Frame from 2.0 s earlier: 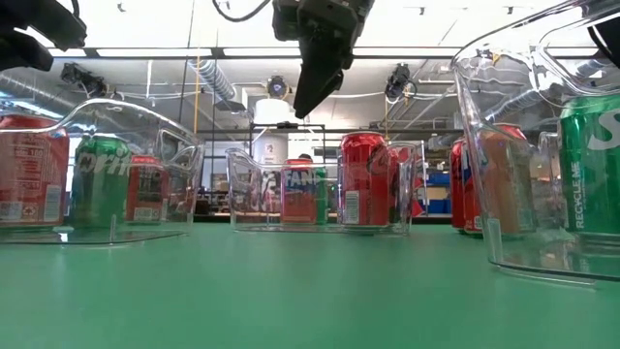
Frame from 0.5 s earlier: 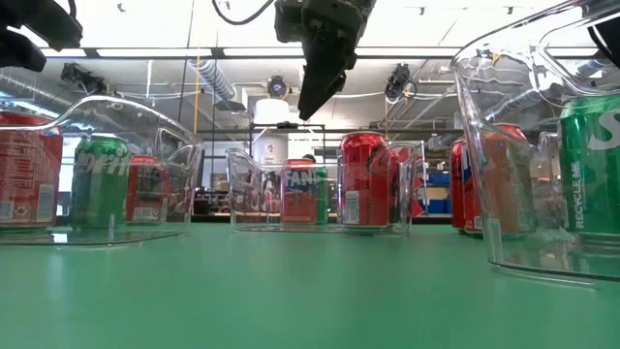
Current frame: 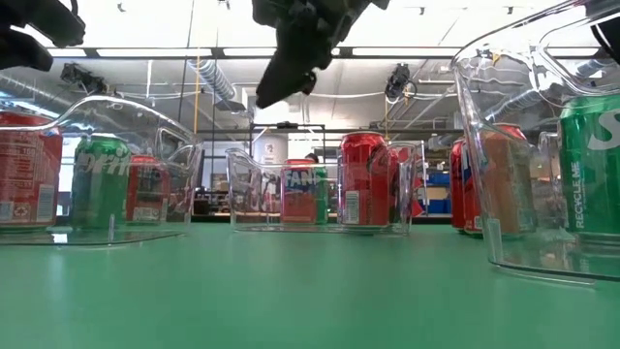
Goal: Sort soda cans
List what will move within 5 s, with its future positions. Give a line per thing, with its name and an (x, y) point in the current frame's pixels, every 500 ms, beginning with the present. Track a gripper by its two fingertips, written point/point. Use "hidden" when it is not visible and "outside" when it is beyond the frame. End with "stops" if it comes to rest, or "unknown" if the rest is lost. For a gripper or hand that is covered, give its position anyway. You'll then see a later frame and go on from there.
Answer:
robot's left gripper: outside outside (13, 71)/outside (56, 55)/outside (86, 108)/(73, 89) (115, 114)/(112, 105) (115, 125)/(110, 119) (110, 132)/(104, 127) (105, 145)/(97, 141) (102, 143)/(93, 139) (92, 143)/(85, 141)
robot's right gripper: (258, 94)/(259, 101) (195, 69)/(195, 69) (214, 66)/(214, 66) (258, 69)/(258, 69) (266, 88)/(266, 88) stops

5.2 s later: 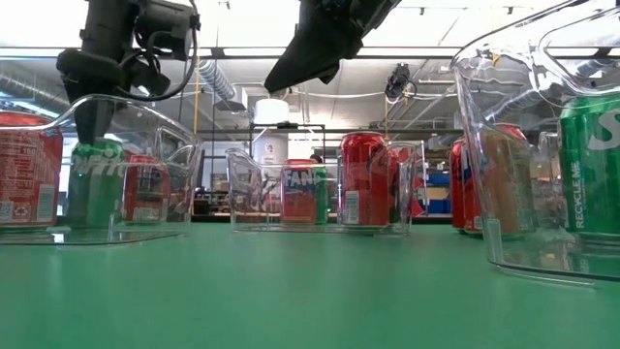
green Sprite can: (95, 183) (121, 184) (146, 185) (161, 185) (168, 185) (177, 186) (185, 186) (189, 186) (188, 186) (188, 186) (231, 142)
robot's left gripper: (94, 148)/(88, 145) (117, 151)/(113, 147) (138, 158)/(134, 153) (150, 147)/(147, 144) (151, 148)/(150, 147) (154, 156)/(154, 156) (165, 148)/(164, 148) (166, 122)/(166, 122) (189, 91)/(189, 91) (201, 76)/(201, 76) (201, 68)/(201, 68)
robot's right gripper: (269, 83)/(269, 83) (269, 82)/(269, 84) (269, 81)/(269, 85) (243, 81)/(246, 86) (217, 69)/(231, 87) (191, 80)/(209, 97) (169, 128)/(197, 141) (174, 137)/(206, 146) (176, 138)/(204, 148) (182, 146)/(201, 152) (184, 139)/(202, 146)

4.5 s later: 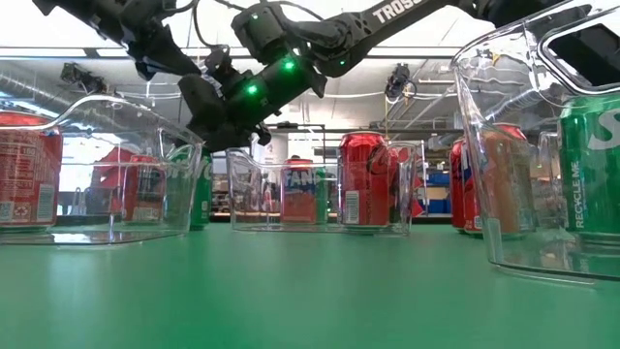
green Sprite can: (188, 186) (231, 142) (274, 98) (318, 54) (444, 35) (610, 19) (617, 34) hidden hidden hidden hidden
robot's left gripper: (201, 76)/(201, 76) (201, 68)/(201, 68) (201, 62)/(201, 62) (197, 54)/(197, 54) (197, 53)/(197, 52) (197, 53)/(197, 53) (197, 53)/(197, 53) (195, 58)/(195, 58) (195, 58)/(195, 57) (195, 57)/(195, 57) (205, 55)/(205, 55)
robot's right gripper: (182, 146)/(201, 152) (184, 139)/(202, 146) (209, 57)/(224, 70) (296, 1)/(306, 20) outside outside outside outside outside outside (579, 35)/(572, 49)

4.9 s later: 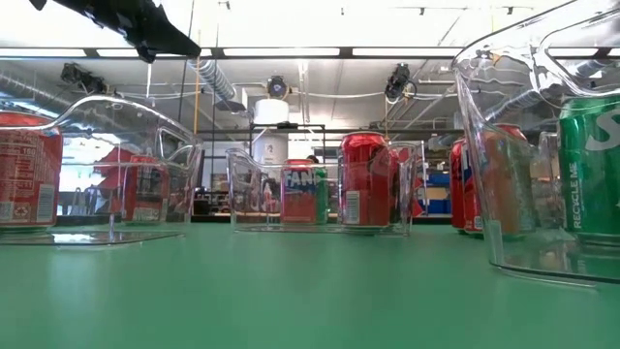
red Coca-Cola can: (473, 185) (473, 185) (473, 185) (473, 185) (473, 185) (474, 185) (459, 142) (384, 74) (331, 103) (331, 129) (322, 137)
robot's left gripper: (201, 53)/(201, 53) (221, 44)/(221, 44) (229, 58)/(229, 58) (228, 59)/(228, 59) (228, 61)/(228, 61) (226, 67)/(226, 67) (227, 66)/(227, 66) (227, 67)/(227, 67) (229, 75)/(229, 75) stops
robot's right gripper: outside (445, 92)/(445, 92) (454, 79)/(454, 79) (449, 105)/(459, 113) (454, 135)/(474, 141) (463, 173)/(476, 172) (453, 121)/(461, 124) (375, 56)/(389, 71) (316, 86)/(324, 99) (336, 110)/(341, 120) (314, 110)/(320, 121)

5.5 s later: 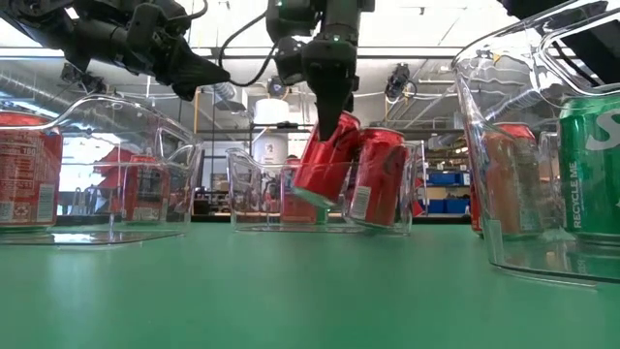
red Coca-Cola can: (326, 159) (331, 177) (325, 181) (316, 181) (306, 181) (306, 181) (308, 181) (320, 181) (319, 181) (312, 181) (311, 181)
robot's left gripper: (229, 76)/(229, 76) (229, 76)/(229, 76) (227, 82)/(227, 82) (227, 82)/(227, 82) (227, 82)/(227, 82) (227, 82)/(227, 82) (226, 84)/(226, 84) (226, 84)/(226, 84) (226, 84)/(226, 84) (226, 84)/(226, 84) (228, 62)/(228, 62)
robot's right gripper: (324, 137)/(328, 146) (327, 151)/(330, 159) (326, 162)/(328, 170) (316, 158)/(320, 170) (318, 150)/(319, 161) (291, 116)/(296, 132) (298, 142)/(302, 153) (325, 142)/(328, 153) (313, 136)/(316, 147) (299, 132)/(303, 147) (306, 120)/(308, 126)

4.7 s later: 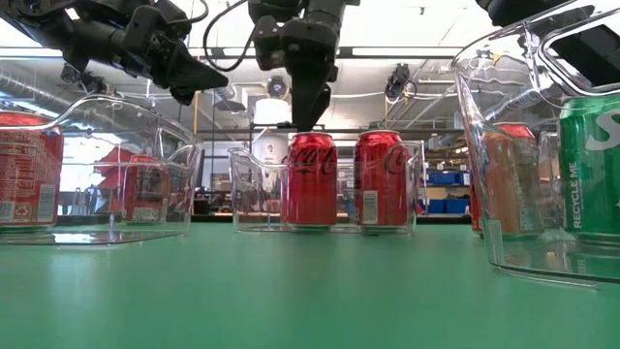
orange Fanta can: (508, 181) (508, 181) (508, 181) (508, 181) (508, 181) (508, 181) (508, 181) (508, 181) (497, 169) (422, 132) (315, 103)
robot's left gripper: (227, 81)/(227, 81) (224, 82)/(224, 82) (219, 95)/(219, 95) (216, 118)/(216, 118) (210, 101)/(211, 101) (205, 107)/(205, 107) (205, 107)/(205, 107) (203, 110)/(203, 109) (201, 111)/(201, 111) (197, 89)/(197, 89) (196, 78)/(196, 77)
robot's right gripper: (295, 120)/(300, 138) (303, 116)/(304, 118) (308, 65)/(308, 65) (316, 51)/(316, 51) (320, 67)/(320, 67) (402, 68)/(402, 68) (488, 92)/(491, 97) (498, 110)/(502, 120) (502, 153)/(501, 158) (435, 58)/(438, 85) (314, 46)/(321, 77)

